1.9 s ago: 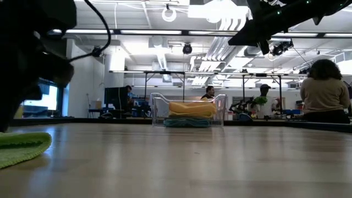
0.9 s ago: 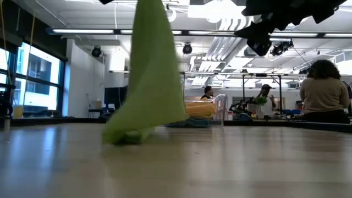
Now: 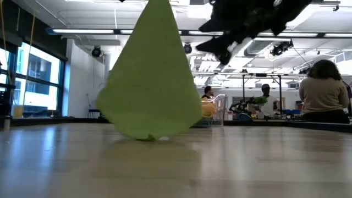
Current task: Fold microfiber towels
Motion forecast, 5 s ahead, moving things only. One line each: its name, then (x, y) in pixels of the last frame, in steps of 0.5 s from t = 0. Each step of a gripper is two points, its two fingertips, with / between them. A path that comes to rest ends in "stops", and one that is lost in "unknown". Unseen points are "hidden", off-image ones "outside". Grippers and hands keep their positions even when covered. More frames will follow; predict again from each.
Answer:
green microfiber towel: (151, 81) (159, 74) (138, 91) (116, 118) (93, 145) (93, 145) (92, 141) (89, 137) (91, 142) stops
robot's left gripper: outside outside (145, 12)/(145, 6) (117, 42)/(118, 31) (154, 102)/(165, 94) (157, 126)/(169, 121) (143, 90)/(143, 89) (81, 84)/(81, 84) (70, 77)/(78, 75) (75, 59)/(75, 59) (86, 85)/(86, 84)
robot's right gripper: (199, 31)/(195, 48) (227, 8)/(225, 17) (233, 20)/(232, 28) (232, 38)/(228, 50) (228, 42)/(226, 53) (230, 37)/(228, 46) (232, 35)/(230, 45) (227, 42)/(226, 45) (206, 58)/(206, 59) (171, 100)/(174, 109) (134, 103)/(135, 106)

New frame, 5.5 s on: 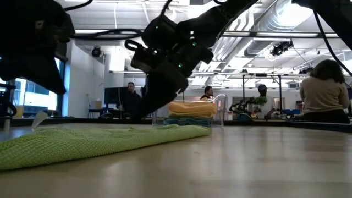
green microfiber towel: (91, 142) (99, 139) (107, 136) (113, 132) (114, 134) (107, 139) stops
robot's left gripper: (66, 95)/(66, 95) (62, 95)/(62, 95) (62, 95)/(62, 95) (90, 105)/(90, 105) (97, 137)/(97, 137) (99, 135)/(99, 135) stops
robot's right gripper: (134, 118)/(132, 119) (136, 130)/(135, 131) (145, 109)/(145, 110) (148, 99)/(148, 99) (151, 99)/(151, 99) (179, 62)/(178, 67) (162, 113)/(163, 116) (157, 119)/(158, 121) (158, 120)/(159, 122) (159, 129)/(160, 131) (159, 119)/(159, 119)

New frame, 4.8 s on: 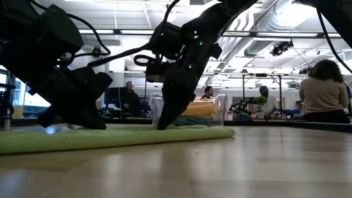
green microfiber towel: (108, 138) (108, 136) (108, 136) (111, 136) (141, 123) (159, 120) (165, 135) (181, 143) (181, 143) (171, 148) (161, 153)
robot's left gripper: (101, 134)/(101, 134) (100, 134)/(100, 134) (101, 134)/(101, 134) (101, 134)/(101, 134) (102, 133)/(102, 133) (104, 133)/(104, 133) (114, 108)/(115, 107) (21, 61)/(2, 49) outside outside outside
robot's right gripper: (160, 128)/(161, 129) (158, 116)/(159, 117) (157, 120)/(158, 121) (159, 119)/(159, 119) (188, 68)/(188, 68) (279, 52)/(279, 52) (287, 44)/(287, 44) outside outside outside outside

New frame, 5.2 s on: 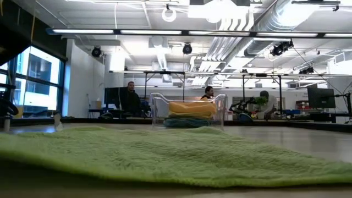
green microfiber towel: (157, 155) (150, 152) (130, 131) (125, 113) (131, 115) (138, 116) (142, 109) (144, 96) (129, 118) (128, 126) (131, 129)
robot's left gripper: outside outside (7, 21)/(7, 21) (80, 26)/(80, 26) (97, 48)/(97, 48) (93, 53)/(93, 53) (63, 40)/(63, 40) (53, 41)/(53, 41) (55, 88)/(55, 88) (67, 102)/(67, 102) (76, 109)/(76, 109)
robot's right gripper: outside outside outside/(344, 116) outside/(325, 118) outside/(341, 158) outside (339, 95)/(338, 95) (271, 45)/(271, 45) (206, 81)/(206, 81) (205, 103)/(205, 103) (202, 106)/(202, 106)

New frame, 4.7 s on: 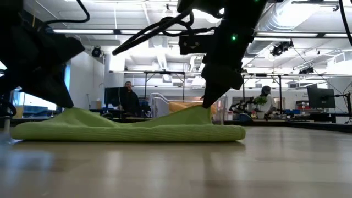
green microfiber towel: (129, 128) (132, 129) (131, 130) (130, 131) (129, 131) (129, 132) (168, 133) (186, 134) (186, 135) (172, 138) (162, 139)
robot's left gripper: (73, 106)/(73, 106) (77, 109)/(77, 109) (78, 112)/(80, 112) (73, 103)/(80, 102) (77, 71)/(78, 71) (75, 92)/(75, 92) (91, 102)/(91, 102) (122, 103)/(122, 103) (123, 130)/(123, 130) (104, 132)/(104, 132) (128, 109)/(128, 109)
robot's right gripper: (205, 107)/(205, 107) (201, 106)/(201, 106) (201, 106)/(201, 105) (204, 90)/(206, 87) (206, 68)/(206, 68) (225, 127)/(225, 127) (257, 139)/(257, 139) (267, 90)/(267, 90) (286, 119)/(286, 119) (275, 138)/(275, 138) (270, 119)/(270, 119)

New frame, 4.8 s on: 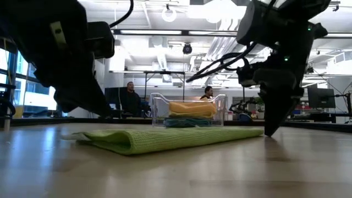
green microfiber towel: (162, 139) (162, 139) (162, 139) (166, 139) (170, 140) (171, 141) (171, 142) (172, 142) (172, 142) (172, 142) (171, 138)
robot's left gripper: (114, 117)/(114, 117) (140, 68)/(140, 68) (88, 85)/(88, 85) (74, 141)/(74, 141) (118, 117)/(118, 117) (86, 116)/(86, 116) (109, 134)/(109, 134) (139, 97)/(139, 97) (108, 89)/(101, 86) (119, 131)/(100, 138) (111, 142)/(104, 147)
robot's right gripper: (267, 135)/(267, 135) (268, 89)/(268, 89) (286, 68)/(286, 68) (303, 79)/(303, 79) (301, 78)/(301, 78) (307, 70)/(307, 70) (306, 71)/(306, 71) (307, 71)/(307, 71) (304, 70)/(304, 70) stops

